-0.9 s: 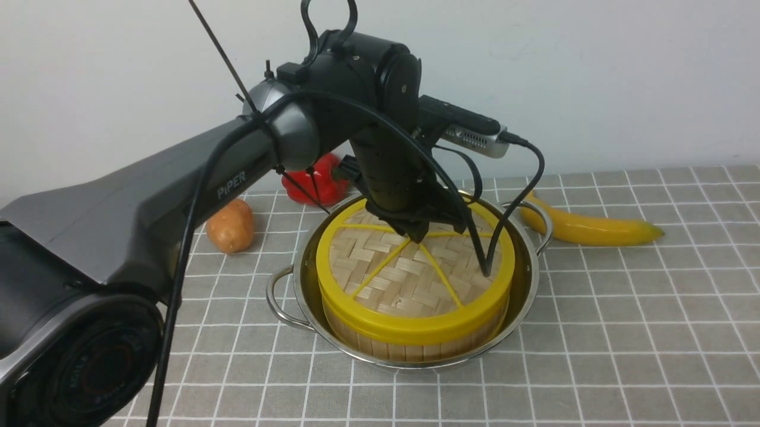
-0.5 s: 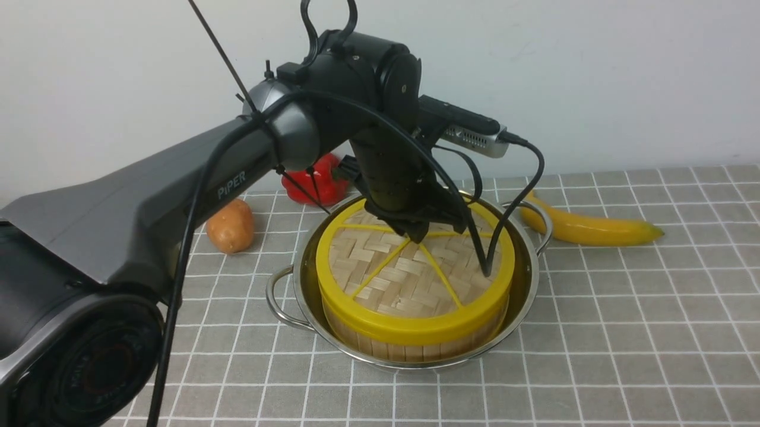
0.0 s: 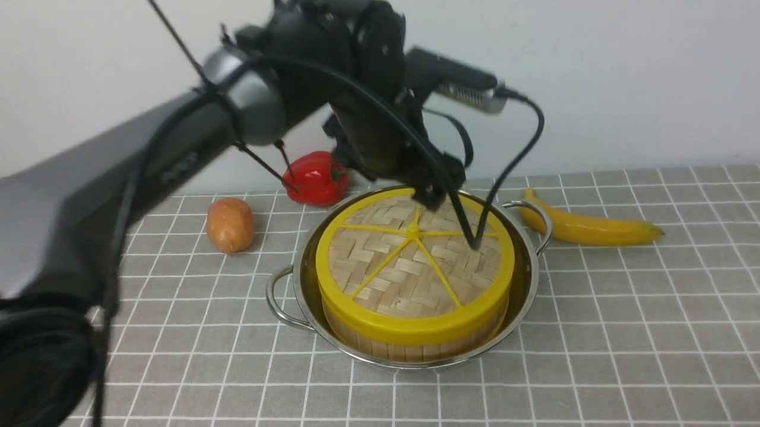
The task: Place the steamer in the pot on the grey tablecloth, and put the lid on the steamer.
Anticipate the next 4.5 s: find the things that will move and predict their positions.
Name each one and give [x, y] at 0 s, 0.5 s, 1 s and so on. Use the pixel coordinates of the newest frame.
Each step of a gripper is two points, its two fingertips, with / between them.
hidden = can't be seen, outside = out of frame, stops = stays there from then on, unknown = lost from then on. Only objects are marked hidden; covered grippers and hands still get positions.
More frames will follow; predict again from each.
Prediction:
robot's left gripper: [382, 181]/[434, 208] [360, 105]/[399, 127] [320, 59]/[337, 68] [77, 131]/[98, 136] outside/[19, 394] outside outside stops

